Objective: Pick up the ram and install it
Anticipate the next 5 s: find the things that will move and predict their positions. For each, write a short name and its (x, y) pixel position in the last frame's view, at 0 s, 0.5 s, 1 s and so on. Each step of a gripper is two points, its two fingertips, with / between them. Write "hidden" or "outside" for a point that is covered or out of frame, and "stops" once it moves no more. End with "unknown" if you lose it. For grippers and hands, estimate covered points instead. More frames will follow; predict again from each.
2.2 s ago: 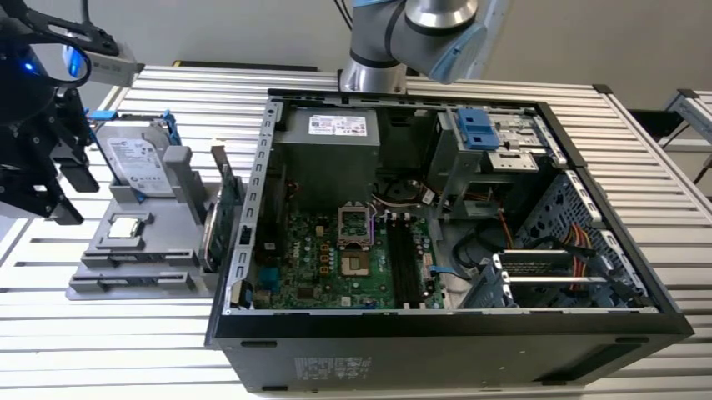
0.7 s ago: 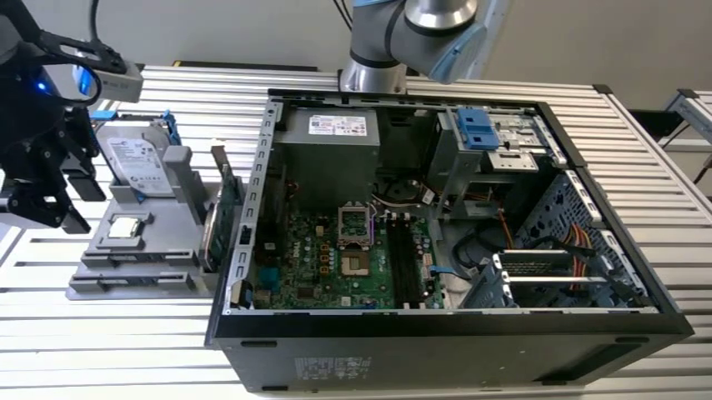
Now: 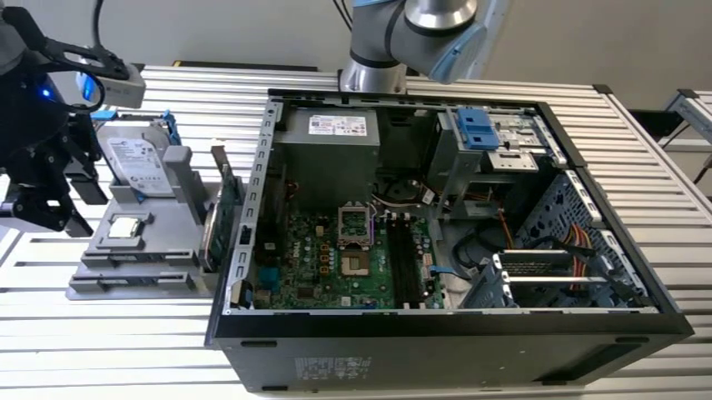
gripper: (101, 182)/(69, 248) (103, 185)/(72, 251) (105, 188)/(74, 254) (107, 191)/(77, 256) (109, 194)/(79, 259) (111, 197)/(82, 262) (113, 200)/(85, 264) (115, 203)/(87, 267) (117, 206)/(90, 270) (119, 209)/(92, 272) (121, 212)/(95, 275)

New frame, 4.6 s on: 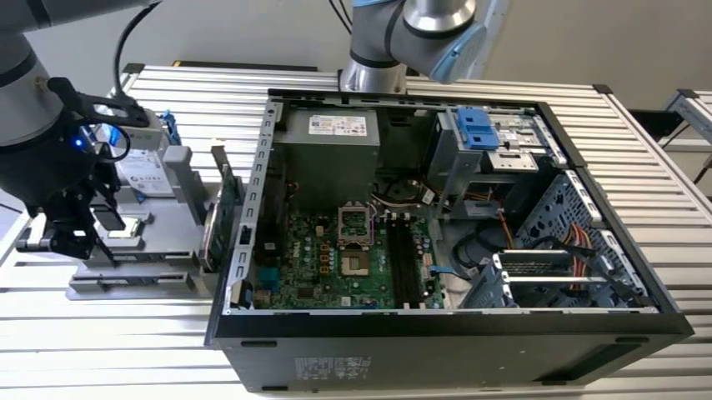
gripper: (119, 209)/(93, 273) (121, 212)/(95, 276) (123, 215)/(98, 278) (124, 218)/(100, 280) (126, 220)/(101, 283) (127, 223)/(103, 286) (128, 225)/(104, 288) (128, 227)/(104, 290) (128, 230)/(105, 292) (130, 232)/(106, 294) (131, 235)/(108, 297)

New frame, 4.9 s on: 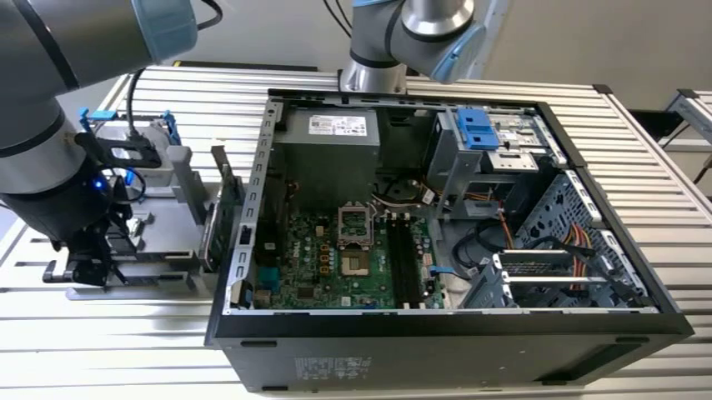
gripper: (131, 234)/(108, 296) (132, 237)/(110, 299) (134, 239)/(111, 301) (135, 241)/(112, 303) (136, 244)/(113, 305) (138, 247)/(115, 308) stops

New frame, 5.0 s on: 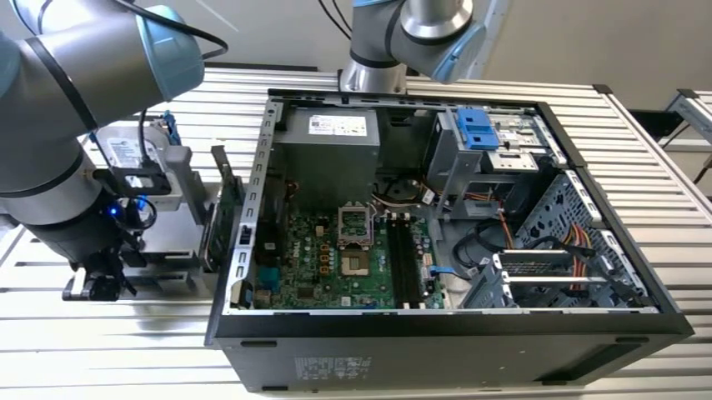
gripper: (141, 248)/(120, 308) (135, 281)/(135, 281) (135, 281)/(135, 281) (135, 281)/(135, 281) (135, 281)/(135, 281) (135, 281)/(135, 281) (134, 280)/(134, 280) (133, 279)/(133, 279) stops

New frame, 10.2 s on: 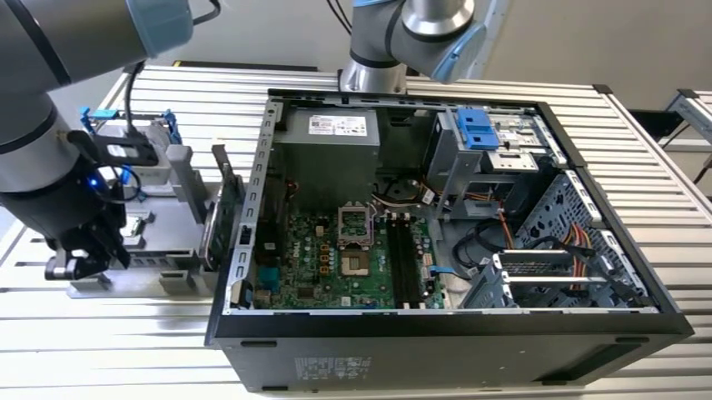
RAM stick: (116, 262) (115, 262) (114, 260) (113, 259) (112, 257) (111, 255) (110, 254) (109, 252) (107, 250) stops
gripper: (121, 264)/(121, 264) (121, 263)/(121, 263) (120, 262)/(120, 262) (118, 260)/(118, 260) (117, 259)/(117, 259) (115, 257)/(115, 257) (114, 255)/(114, 255) (113, 254)/(113, 254) (111, 252)/(111, 252) (110, 250)/(110, 250) (108, 247)/(108, 247)

